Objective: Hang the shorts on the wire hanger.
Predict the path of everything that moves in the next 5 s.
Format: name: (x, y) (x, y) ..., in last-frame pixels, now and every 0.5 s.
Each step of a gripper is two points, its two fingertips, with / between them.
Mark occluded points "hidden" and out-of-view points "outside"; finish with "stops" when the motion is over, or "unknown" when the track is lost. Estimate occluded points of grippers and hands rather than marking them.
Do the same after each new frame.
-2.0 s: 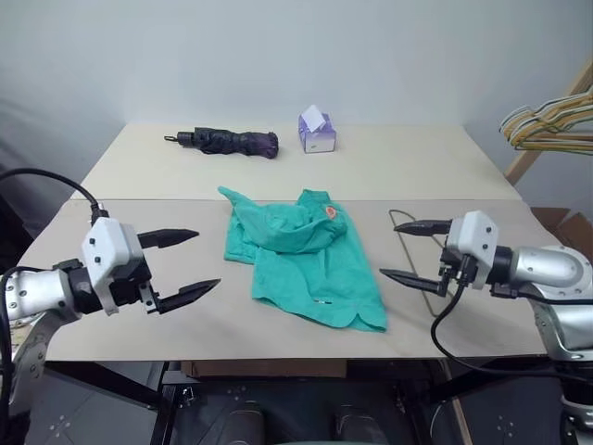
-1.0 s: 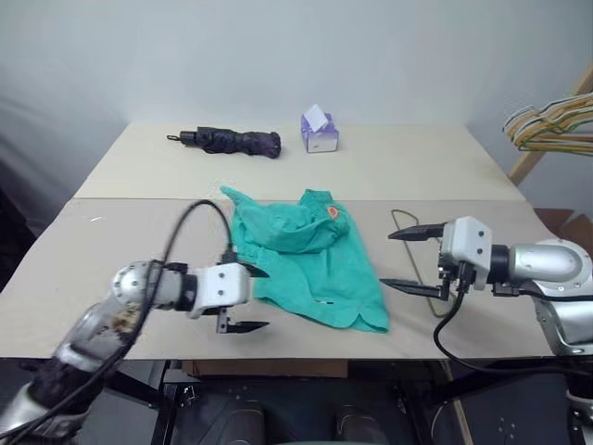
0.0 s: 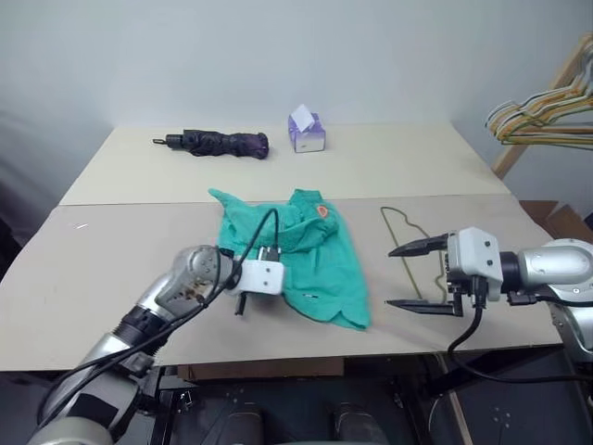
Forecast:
teal shorts: (295, 256) (275, 247) (276, 247) (271, 248) (264, 248) (254, 248) (247, 249) (245, 250) (249, 254) (259, 265) (240, 113)
left gripper: (282, 289)/(283, 294) (208, 239)/(206, 257) (251, 241)/(262, 279) (293, 299)/(297, 318) (265, 301)/(268, 312) (230, 294)/(231, 302) (203, 285)/(203, 294) (202, 289)/(201, 297) (199, 294)/(197, 300) (212, 281)/(210, 287) (190, 44)/(188, 49)
right gripper: (387, 255)/(385, 301) (383, 258)/(381, 304) (376, 261)/(374, 307) (372, 256)/(368, 301) (358, 248)/(354, 290) (340, 238)/(337, 278) (320, 237)/(322, 266) (322, 250)/(324, 257) (336, 266)/(338, 273) (341, 279)/(343, 286) (332, 67)/(331, 73)

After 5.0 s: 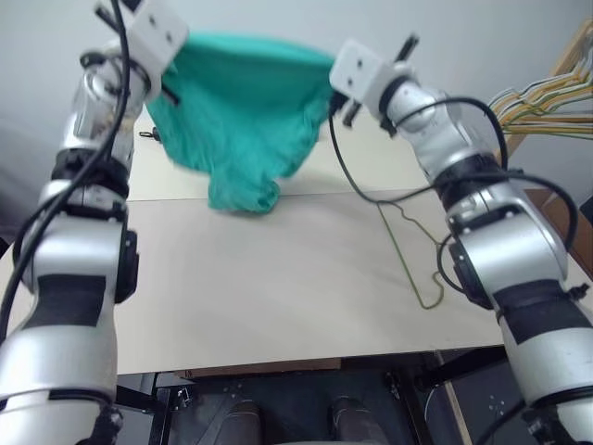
teal shorts: (240, 113) (278, 150) (266, 206) (257, 259) (262, 286) (262, 286) (262, 286) (262, 286) (262, 286) (245, 295) (242, 296)
olive green wire hanger: (417, 252) (415, 250) (396, 245) (403, 248) (406, 249) (407, 249) (408, 248) (408, 247) (419, 182) (351, 190) (338, 193)
left gripper: (190, 44)/(188, 49) (206, 98)/(205, 104) (210, 225)/(209, 233) (197, 328)/(200, 338) (213, 354)/(205, 376) (235, 299)/(229, 338) (258, 236)/(264, 283) (266, 222)/(273, 271) (273, 191)/(287, 233) (277, 185)/(287, 222) (288, 219)/(292, 247)
right gripper: (332, 67)/(331, 73) (365, 122)/(364, 127) (356, 225)/(357, 230) (351, 273)/(352, 279) (359, 294)/(363, 306) (387, 284)/(385, 301) (422, 277)/(415, 291) (426, 277)/(425, 281) (442, 220)/(441, 224) (406, 192)/(406, 197) (394, 188)/(394, 193)

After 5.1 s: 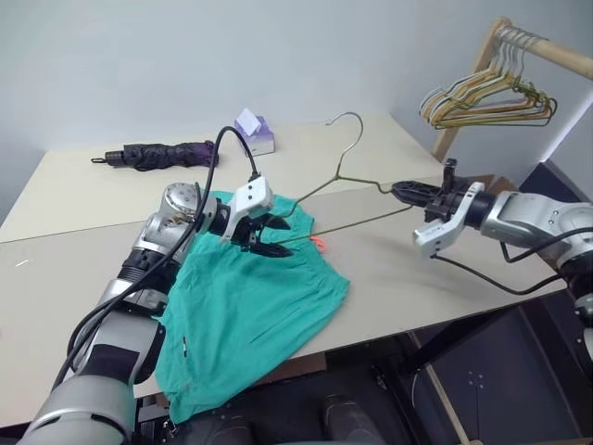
teal shorts: (241, 296) (240, 296) (238, 296) (243, 293) (254, 288) (252, 289) (253, 289) (259, 286) (265, 284) stops
olive green wire hanger: (335, 194) (333, 190) (330, 195) (328, 215) (331, 220) (366, 234) (392, 245) (397, 244) (402, 243) (397, 243) (379, 237)
left gripper: (291, 228)/(294, 254) (287, 232)/(287, 241) (278, 230)/(278, 234) (267, 233)/(268, 238) (271, 235)/(272, 241) (258, 221)/(263, 247) (249, 212)/(256, 254) (248, 220)/(255, 262) (246, 227)/(253, 271) (245, 231)/(252, 275) (243, 230)/(250, 275)
right gripper: (391, 187)/(391, 192) (385, 184)/(385, 196) (381, 186)/(379, 212) (379, 208)/(373, 243) (370, 244)/(369, 250) (395, 276)/(393, 281) (412, 299)/(410, 303) (411, 297)/(410, 301) (411, 295)/(410, 299) (406, 296)/(404, 299) (390, 289)/(390, 293)

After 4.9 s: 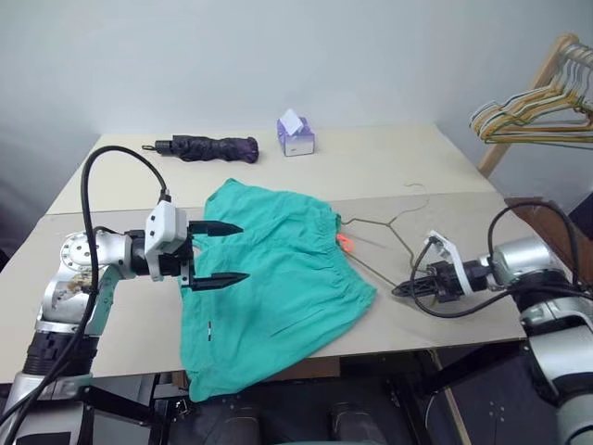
teal shorts: (268, 283) (265, 283) (262, 283) (270, 269) (277, 255) (269, 264) (266, 269) (265, 270) (262, 273) (257, 278) (255, 279)
olive green wire hanger: (382, 237) (370, 235) (362, 231) (354, 208) (346, 185) (307, 213) (299, 223) (296, 218) (293, 202) (290, 178) (286, 182)
left gripper: (244, 230)/(250, 275) (242, 230)/(248, 275) (241, 229)/(247, 274) (235, 209)/(243, 255) (229, 189)/(239, 236) (219, 154)/(228, 213) (241, 199)/(239, 246) (245, 222)/(248, 241) (245, 225)/(246, 229) (242, 220)/(243, 223) (239, 221)/(240, 225)
right gripper: (392, 290)/(391, 294) (386, 286)/(385, 289) (381, 279)/(381, 283) (377, 255)/(377, 258) (372, 230)/(372, 234) (351, 241)/(351, 245) (347, 248)/(345, 253) (345, 246)/(343, 253) (376, 232)/(365, 248) (388, 223)/(367, 246) (338, 237)/(323, 253)

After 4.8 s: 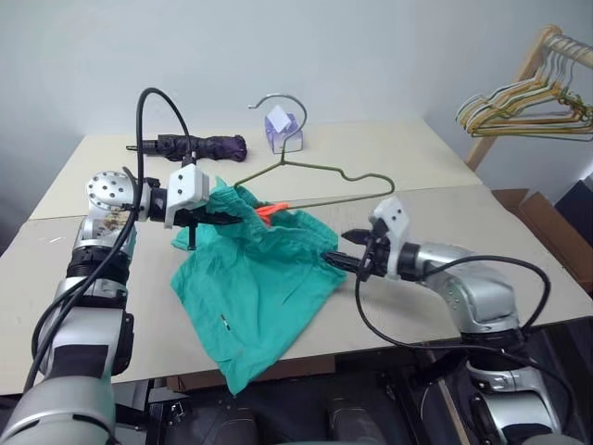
teal shorts: (254, 278) (256, 279) (260, 280) (264, 282) (267, 283) (270, 281) (288, 277) (313, 276) (318, 276) (338, 273) (382, 259)
olive green wire hanger: (289, 176) (282, 190) (275, 204) (267, 220) (269, 235) (265, 226) (282, 215) (304, 208) (318, 198) (362, 195) (457, 201)
left gripper: (242, 218)/(243, 222) (235, 227)/(236, 230) (228, 235)/(229, 238) (218, 241)/(219, 245) (211, 247)/(211, 251) (210, 247)/(211, 251) (226, 239)/(226, 243) (249, 231)/(250, 235) (254, 204)/(259, 230) (264, 172)/(270, 212) (297, 135)/(316, 172)
right gripper: (341, 235)/(321, 256) (335, 240)/(326, 250) (336, 241)/(335, 245) (341, 243)/(340, 246) (342, 246)/(341, 249) (351, 233)/(341, 243) (372, 194)/(355, 225) (358, 208)/(358, 235) (367, 228)/(367, 242) (394, 247)/(394, 253) (445, 249)/(443, 254)

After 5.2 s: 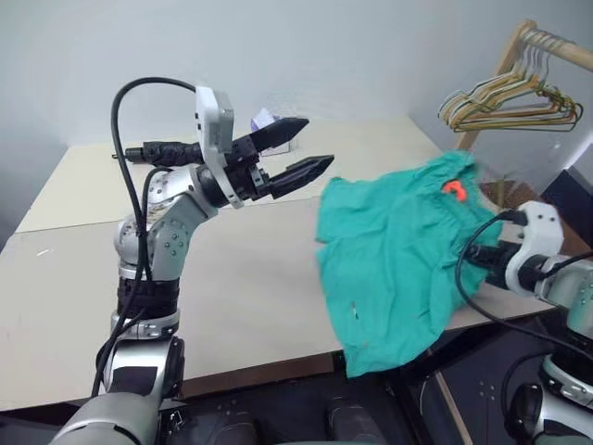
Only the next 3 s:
teal shorts: (400, 254) (448, 251) (495, 248) (524, 247) (524, 250) (520, 254) (533, 273)
left gripper: (309, 121)/(335, 157) (311, 121)/(337, 158) (313, 121)/(339, 160) (315, 121)/(342, 161) (305, 128)/(333, 168) (262, 169)/(290, 202) (228, 216)/(255, 251)
right gripper: (465, 249)/(463, 255) (504, 254)/(502, 259) (544, 258)/(542, 263) (566, 263)/(564, 271) (570, 243)/(560, 263) (541, 144)/(509, 177) (384, 184)/(359, 217)

